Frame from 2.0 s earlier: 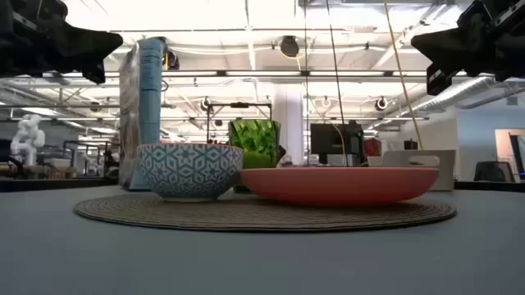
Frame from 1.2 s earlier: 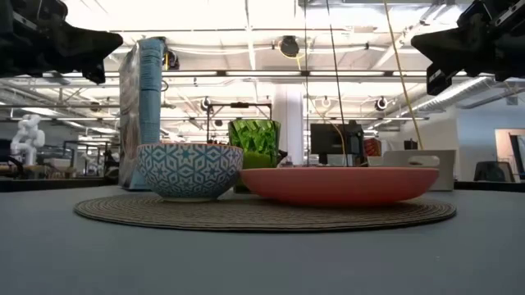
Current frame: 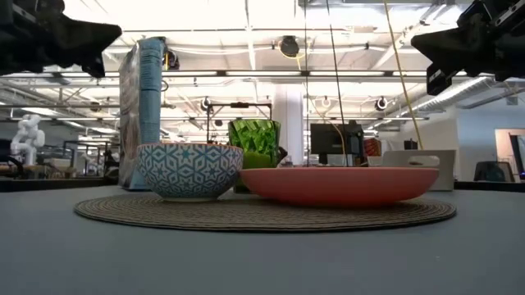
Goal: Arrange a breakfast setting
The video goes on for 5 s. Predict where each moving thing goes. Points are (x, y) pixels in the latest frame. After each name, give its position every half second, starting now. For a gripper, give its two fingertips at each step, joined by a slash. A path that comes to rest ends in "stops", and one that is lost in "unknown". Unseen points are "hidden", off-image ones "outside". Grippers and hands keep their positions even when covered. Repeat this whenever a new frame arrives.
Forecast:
blue Cinnamon Squares cereal box: (141, 115) (141, 115) (141, 115) (141, 115) (141, 115) (141, 115) (141, 115) (141, 115) (140, 115) (137, 115) (141, 102)
robot's left gripper: (120, 29)/(118, 27) (118, 17)/(116, 15) (125, 27)/(112, 9) (139, 54)/(126, 30) (145, 32)/(129, 1) outside (160, 13)/outside (161, 45)/(170, 40) (154, 58)/(162, 54) (157, 57)/(160, 56) (159, 56)/(159, 56)

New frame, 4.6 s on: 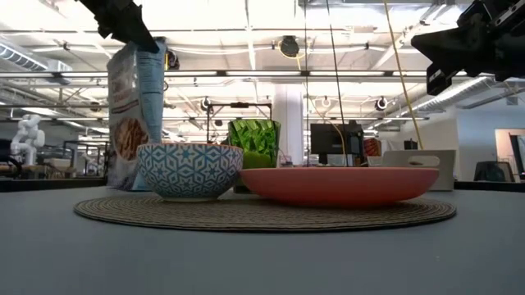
blue Cinnamon Squares cereal box: (136, 115) (142, 99) (148, 83) (171, 59) (202, 35) (220, 24) (226, 15) (230, 10) (239, 5) (243, 2) (243, 2)
robot's left gripper: (157, 57)/(159, 56) (160, 55)/(160, 55) (168, 22)/(168, 22) outside outside outside outside outside outside outside outside
robot's right gripper: (413, 48)/(412, 49) (413, 48)/(412, 49) (413, 48)/(412, 49) (413, 48)/(412, 49) (413, 47)/(412, 48) (425, 2)/(413, 18) (416, 5)/(405, 34) (416, 1)/(407, 26) outside/(397, 17) (372, 16)/(374, 28) (357, 12)/(357, 25)

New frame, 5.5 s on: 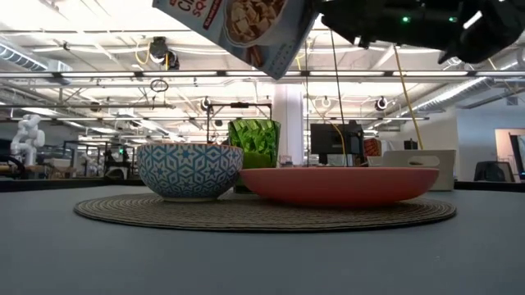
blue Cinnamon Squares cereal box: (243, 2) (231, 1) (231, 1) (235, 1) (241, 1) (241, 1) (244, 0) (248, 0) (259, 4) (270, 9) (286, 13)
robot's right gripper: (320, 7)/(323, 20) (302, 13)/(308, 23) (302, 20)/(310, 26) (302, 14)/(309, 19) (304, 6)/(307, 12) (304, 7)/(306, 11) (306, 4)/(307, 9) outside/(313, 5) (321, 3)/(321, 10) (337, 3)/(334, 11) outside/(353, 10)

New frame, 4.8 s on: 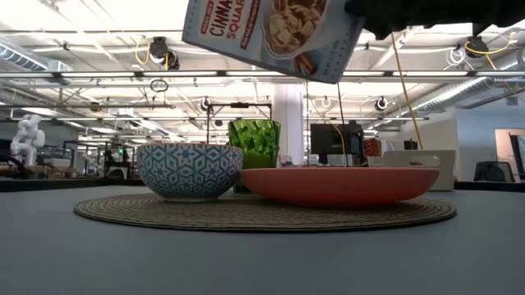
blue Cinnamon Squares cereal box: (276, 11) (296, 15) (316, 19) (320, 30) (324, 41) (321, 49) (313, 29) (309, 38) (303, 50) (296, 49) (294, 48)
robot's left gripper: outside outside (164, 32)/(168, 22) (172, 43)/(176, 32) (178, 34)/(182, 21) stops
robot's right gripper: (347, 4)/(344, 13) outside outside/(391, 12) (417, 22)/(401, 37) (415, 21)/(399, 37) (406, 21)/(393, 34) (399, 5)/(387, 20) (391, 9)/(380, 24) (383, 11)/(373, 26) (375, 11)/(365, 26) (374, 6)/(364, 21)

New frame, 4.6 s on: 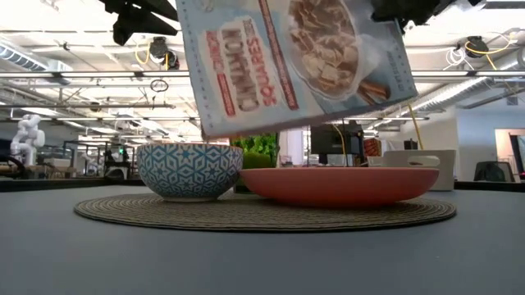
blue Cinnamon Squares cereal box: (294, 48) (293, 48) (292, 47) (291, 51) (291, 53) (289, 47) (288, 43) (290, 51) (288, 46) (287, 42) (286, 38)
robot's left gripper: (178, 34)/(182, 21) (178, 34)/(182, 21) (178, 34)/(182, 21) (178, 34)/(182, 21) (178, 34)/(182, 21) (178, 34)/(182, 21) (177, 37)/(180, 25) (173, 43)/(176, 31) stops

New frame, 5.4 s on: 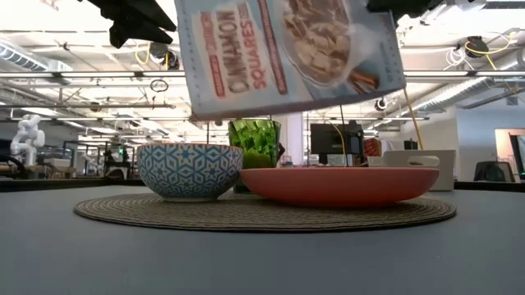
blue Cinnamon Squares cereal box: (286, 34) (290, 43) (292, 48) (289, 42) (287, 41) (291, 46) (291, 46) (287, 41) (286, 41) (291, 48) (290, 46)
robot's right gripper: (368, 3)/(359, 18) (372, 10)/(363, 24) (368, 6)/(359, 20) (371, 10)/(362, 24) (370, 11)/(361, 25) (366, 5)/(357, 19) (369, 10)/(360, 24) (370, 13)/(361, 27) (366, 7)/(357, 21) (367, 8)/(358, 22) (372, 13)/(363, 27)

